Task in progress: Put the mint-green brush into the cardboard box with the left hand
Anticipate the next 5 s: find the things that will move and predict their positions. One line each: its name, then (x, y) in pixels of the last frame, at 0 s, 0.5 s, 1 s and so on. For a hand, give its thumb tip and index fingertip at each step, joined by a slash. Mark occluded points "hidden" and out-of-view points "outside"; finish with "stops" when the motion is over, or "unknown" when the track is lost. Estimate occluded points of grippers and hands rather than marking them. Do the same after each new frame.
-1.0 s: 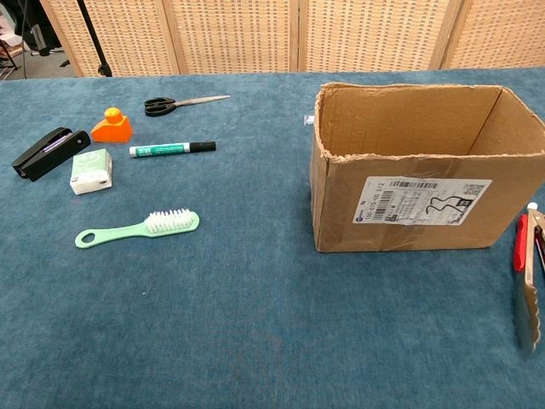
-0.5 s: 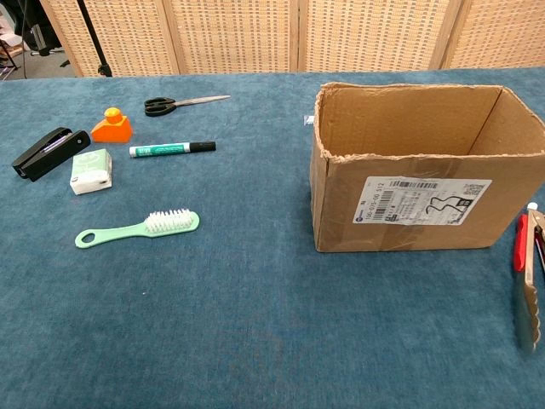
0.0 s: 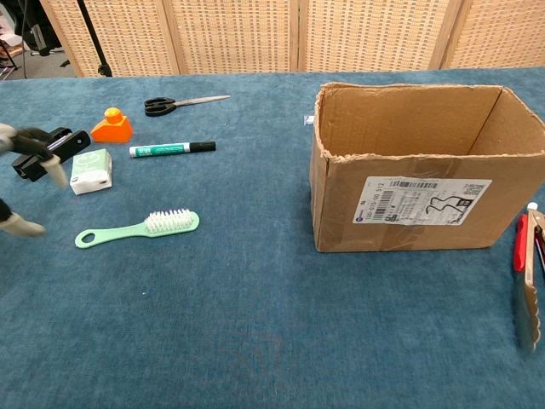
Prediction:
mint-green brush: (141, 228) (141, 228) (141, 228) (141, 228) (141, 229) (139, 230) (128, 216) (117, 181) (134, 102) (256, 54) (368, 71)
left robot hand: (43, 231)/(65, 186) (93, 237)/(100, 209) (105, 238)/(111, 216) (113, 243)/(118, 223) (117, 245)/(120, 227) (114, 243)/(117, 226) (103, 226)/(107, 211) (89, 192)/(94, 176) (97, 113)/(103, 95) (214, 59)/(222, 39) (325, 71)/(334, 54)

